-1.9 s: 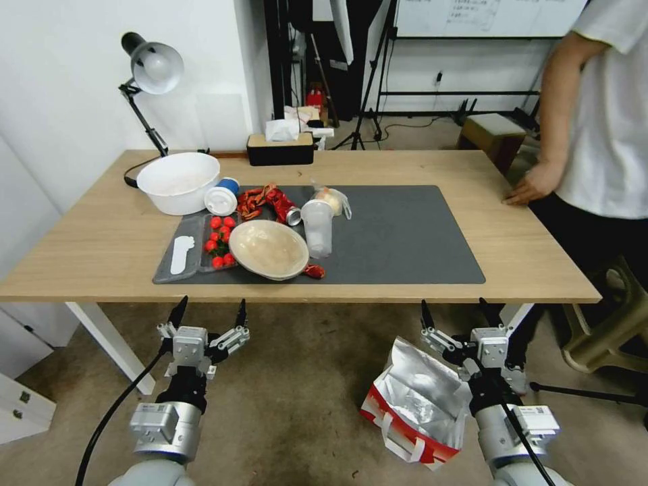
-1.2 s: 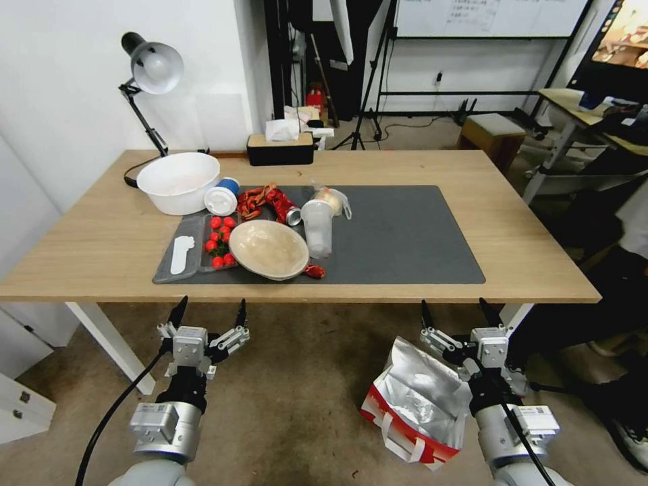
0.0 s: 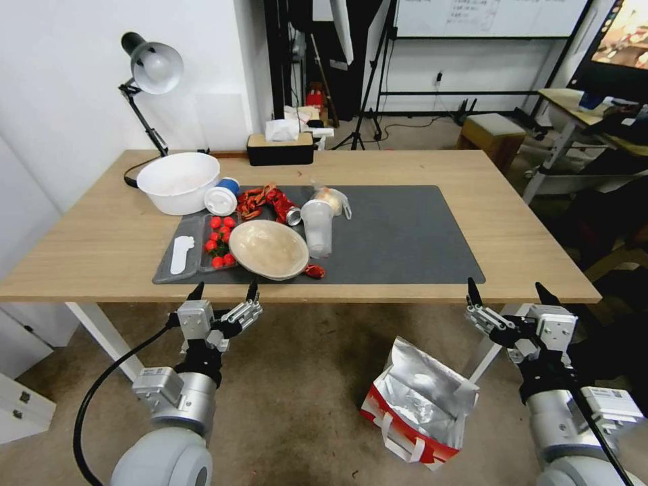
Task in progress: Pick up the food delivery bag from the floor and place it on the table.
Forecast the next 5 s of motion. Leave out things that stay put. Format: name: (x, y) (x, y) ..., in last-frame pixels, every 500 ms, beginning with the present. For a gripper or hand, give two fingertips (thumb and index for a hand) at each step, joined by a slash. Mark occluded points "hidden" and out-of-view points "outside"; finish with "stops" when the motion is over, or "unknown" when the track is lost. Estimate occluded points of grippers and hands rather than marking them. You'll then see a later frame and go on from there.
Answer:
red and white delivery bag: (419, 403) (419, 403) (419, 402) (421, 400) (422, 398) (424, 396) (426, 393) (428, 391) (430, 388) (432, 385) (434, 383)
human hand: outside (620, 249)/(615, 254) (618, 248)/(613, 254) (621, 249)/(616, 257) (627, 243)/(625, 250) (628, 237)/(625, 244) (629, 231)/(626, 239) (630, 225)/(627, 233) outside outside outside
robot's left gripper: (206, 283)/(256, 278) (204, 288)/(254, 284) (202, 288)/(252, 285) stops

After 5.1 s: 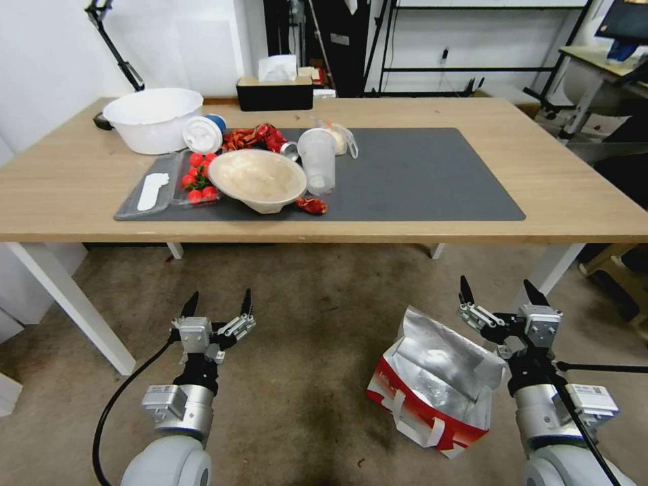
red and white delivery bag: (434, 383) (436, 380) (438, 377) (440, 374) (442, 371) (445, 368) (447, 364) (449, 361) (451, 359) stops
robot's right gripper: (524, 281)/(464, 278) (524, 282)/(463, 278) (524, 282)/(464, 278) (525, 282)/(464, 278) (525, 281)/(464, 278) (523, 281)/(463, 278) (522, 280)/(462, 278) (522, 281)/(462, 278) (521, 282)/(462, 280) (521, 282)/(461, 281) (498, 278)/(448, 288)

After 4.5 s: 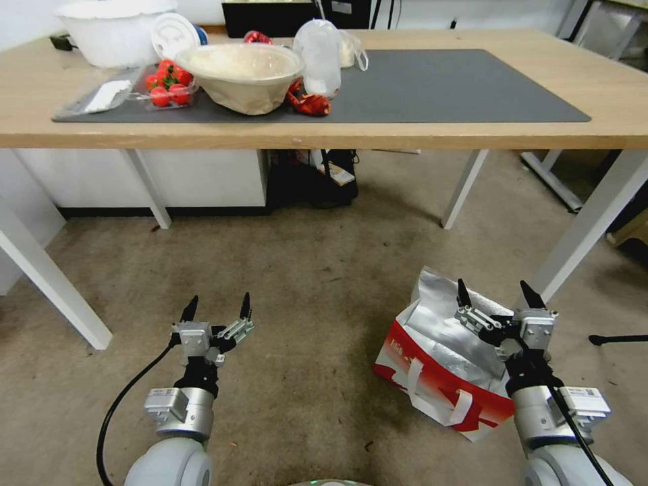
red and white delivery bag: (454, 356) (454, 356) (455, 356) (455, 356) (455, 356) (455, 356) (456, 356) (452, 352) (443, 353) (432, 358) (430, 368)
robot's right gripper: (521, 282)/(461, 281) (498, 278)/(448, 288) (483, 274)/(450, 297) (471, 266)/(447, 293) (448, 269)/(430, 297) (440, 281)/(430, 300) (437, 290)/(433, 296) (435, 292)/(435, 292) (419, 289)/(419, 289) (401, 290)/(401, 290) (383, 291)/(383, 291)

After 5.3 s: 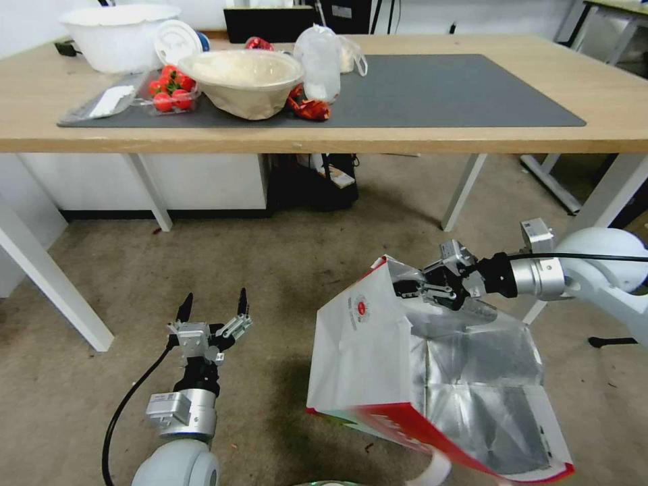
red and white delivery bag: (430, 375) (433, 378) (436, 380) (439, 383) (440, 384) stops
robot's right gripper: (385, 292)/(385, 292) (389, 292)/(389, 292) (391, 296)/(391, 296) (393, 299)/(393, 299) (394, 299)/(394, 299) stops

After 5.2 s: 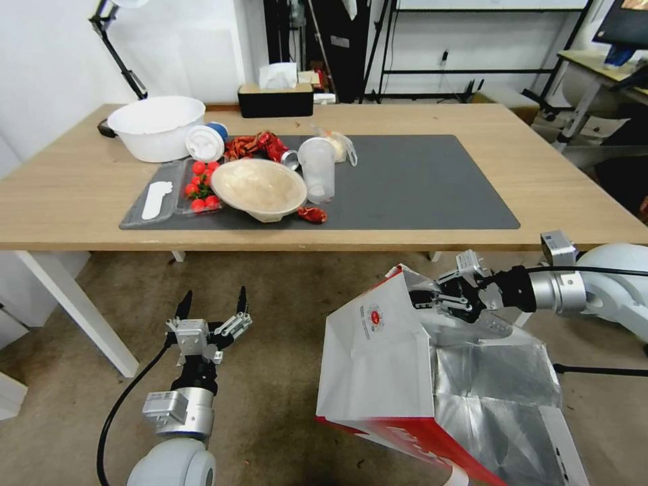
red and white delivery bag: (443, 386) (443, 386) (443, 386) (443, 386) (443, 386) (444, 386) (445, 388) (449, 389) (457, 388) (450, 364) (428, 300)
human hand: outside (638, 210)/(636, 217) (632, 218)/(636, 225) (627, 223)/(631, 231) (623, 228)/(627, 236) (619, 232)/(624, 240) (617, 233)/(621, 241) (617, 234)/(621, 242) (617, 234)/(621, 242) outside outside
robot's right gripper: (397, 302)/(397, 302) (397, 302)/(397, 302) (398, 303)/(398, 303) (398, 303)/(398, 304) (398, 304)/(398, 304) (398, 304)/(398, 304) (399, 304)/(399, 305) (401, 308)/(402, 308) (411, 306)/(411, 306) (412, 279)/(412, 279) (412, 184)/(412, 184)

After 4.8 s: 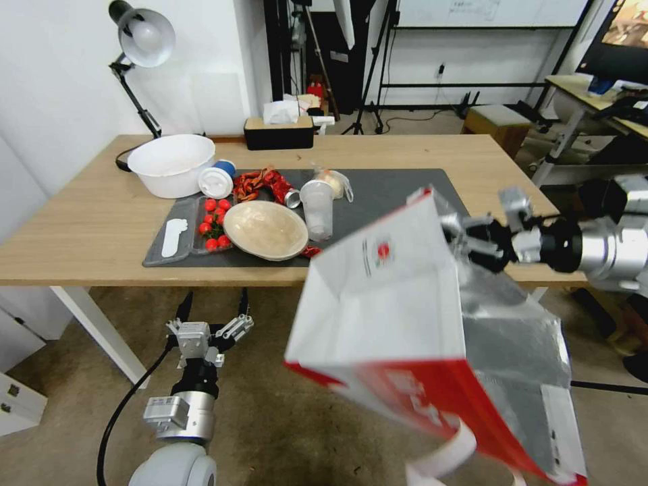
red and white delivery bag: (437, 336) (413, 246) (418, 170) (436, 157) (450, 160) (460, 169) (459, 168) (458, 161) (444, 160) (431, 160) (431, 160)
robot's right gripper: (409, 227)/(409, 227) (425, 121)/(425, 121) (458, 60)/(458, 61) (493, 48)/(493, 48) (512, 80)/(511, 80) (521, 101)/(521, 101) (519, 108)/(519, 108) (529, 105)/(519, 100) (549, 71)/(519, 55) (512, 76)/(495, 83) (454, 187)/(415, 217)

